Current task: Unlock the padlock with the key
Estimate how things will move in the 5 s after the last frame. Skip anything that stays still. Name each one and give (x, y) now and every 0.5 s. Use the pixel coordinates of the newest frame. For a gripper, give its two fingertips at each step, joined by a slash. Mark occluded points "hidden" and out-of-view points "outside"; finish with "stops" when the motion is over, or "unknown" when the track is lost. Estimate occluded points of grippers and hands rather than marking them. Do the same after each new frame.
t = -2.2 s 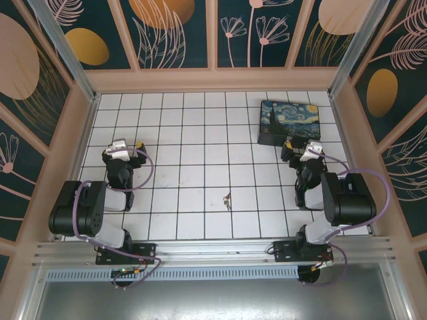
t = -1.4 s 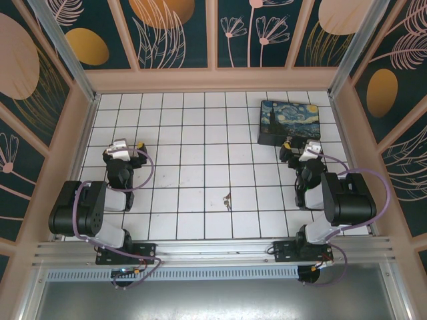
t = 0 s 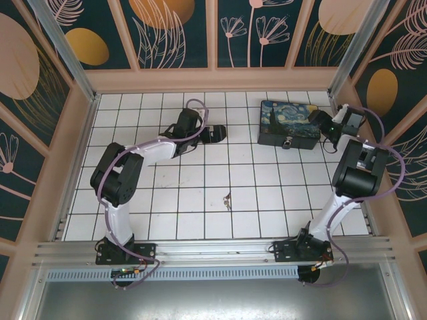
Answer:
Starry Night painted tin box: (289, 124) (256, 125) (226, 135) (211, 144) stops
small black padlock: (287, 143) (258, 145) (227, 155) (211, 166) stops
robot's left gripper: (205, 132)/(223, 131) (199, 128)/(217, 126) (190, 133)/(207, 129) (181, 144)/(198, 140) (162, 137)/(182, 131) (168, 151)/(189, 147) (168, 150)/(189, 146) (167, 148)/(189, 144) (167, 147)/(189, 143) (167, 147)/(188, 143) (171, 150)/(192, 148)
robot's right gripper: (311, 115)/(323, 125) (263, 118)/(276, 119) (239, 131)/(252, 130) (228, 144)/(242, 143) (244, 144)/(258, 145) (235, 198)/(240, 200) (227, 195)/(231, 197) (229, 198)/(232, 200) (228, 197)/(231, 199) stops

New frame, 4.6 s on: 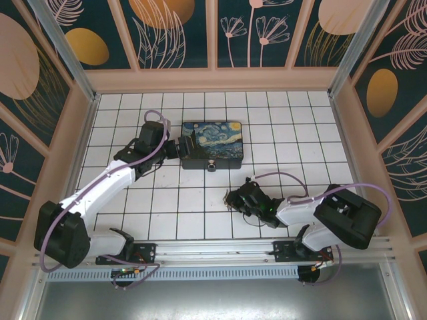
robot's left gripper: (167, 147)/(188, 143) (174, 154)/(195, 153) (182, 171)/(201, 171) (197, 191)/(211, 189) (204, 195)/(216, 187) (210, 195)/(221, 186) (219, 197)/(232, 188) (220, 200)/(230, 188) (200, 194)/(208, 180) (178, 185)/(185, 169) (174, 183)/(183, 168)

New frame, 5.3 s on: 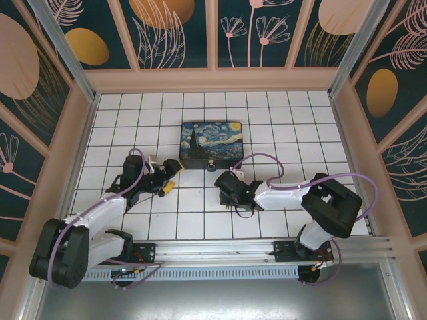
small keys on a ring: (226, 200) (226, 201) (223, 202) (218, 185) (215, 184) (214, 182) stops
robot's left gripper: (174, 182)/(183, 167) (171, 171)/(183, 158) (187, 168)/(197, 160) (204, 171)/(206, 168) (211, 172)/(213, 170) (211, 172)/(212, 171) (210, 174)/(212, 173) (210, 174)/(212, 173) (210, 175)/(211, 174) (210, 174)/(211, 174) (212, 170)/(212, 170)
robot's right gripper: (225, 197)/(228, 197) (225, 196)/(226, 196) (219, 196)/(219, 196) (217, 184)/(217, 184) (215, 183)/(215, 183) (214, 181)/(214, 181) (213, 181)/(213, 181) (213, 181)/(213, 181) (213, 181)/(213, 181) (212, 180)/(213, 180) (222, 176)/(226, 175)

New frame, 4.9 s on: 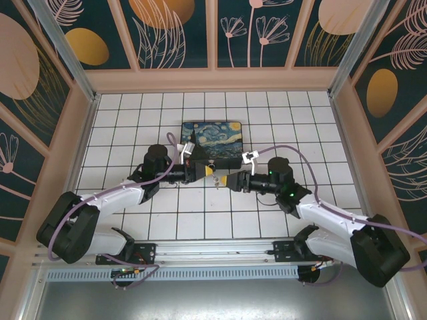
robot's right gripper: (221, 179)/(226, 177) (222, 174)/(225, 175) (217, 174)/(220, 174) (215, 173)/(216, 173) (215, 172)/(215, 172) (219, 170)/(223, 171) (215, 170)/(217, 170) (214, 171)/(215, 171) stops

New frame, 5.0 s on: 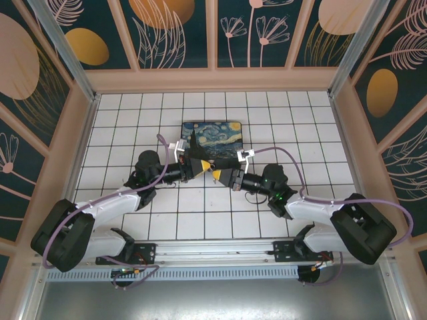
Starry Night painted tin box: (211, 145) (211, 145) (211, 145) (211, 145) (211, 144) (211, 143) (211, 142) (213, 142) (221, 147) (229, 152) (231, 153)
small black padlock: (211, 167) (211, 167) (211, 167) hidden hidden hidden hidden hidden hidden hidden (230, 144)
small keys on a ring: (213, 175) (213, 176) (237, 173) (254, 168) (254, 169) (253, 171) (253, 173) (254, 173) (258, 167) (261, 161) (257, 167)
robot's left gripper: (209, 165)/(209, 165) (206, 167)/(209, 163) (195, 178)/(211, 175) (203, 172)/(218, 171) (208, 170)/(218, 169) (208, 167)/(219, 167) (208, 165)/(216, 165) (209, 167)/(216, 167) (216, 163)/(223, 164) (225, 143)/(234, 143) (204, 121)/(224, 121)
robot's right gripper: (214, 173)/(214, 173) (215, 174)/(215, 174) (239, 170)/(240, 170) (256, 166)/(256, 166) (255, 168)/(255, 168) (254, 171)/(254, 171) (254, 171)/(254, 171) (255, 172)/(255, 172) (259, 160)/(259, 160) (263, 158)/(263, 158) (262, 165)/(262, 165)

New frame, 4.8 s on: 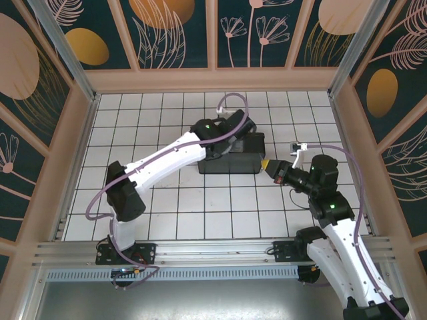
Starry Night painted tin box: (231, 153) (231, 153) (233, 159) (233, 162) (233, 165) stops
small black padlock: (230, 144) (230, 144) (233, 151) (234, 154) (236, 157) stops
small keys on a ring: (262, 163) (250, 175) (246, 175) stops
robot's left gripper: (220, 138)/(237, 139) (185, 117)/(198, 117) (195, 138)/(206, 140) (197, 148)/(210, 153) (214, 133)/(232, 142) (214, 138)/(232, 148) (215, 137)/(233, 146) (216, 138)/(234, 147) (217, 138)/(234, 148) stops
robot's right gripper: (263, 162)/(263, 162) (251, 173)/(251, 173) (247, 173)/(247, 173) (250, 173)/(250, 173) (246, 176)/(246, 176) (247, 175)/(247, 175) stops

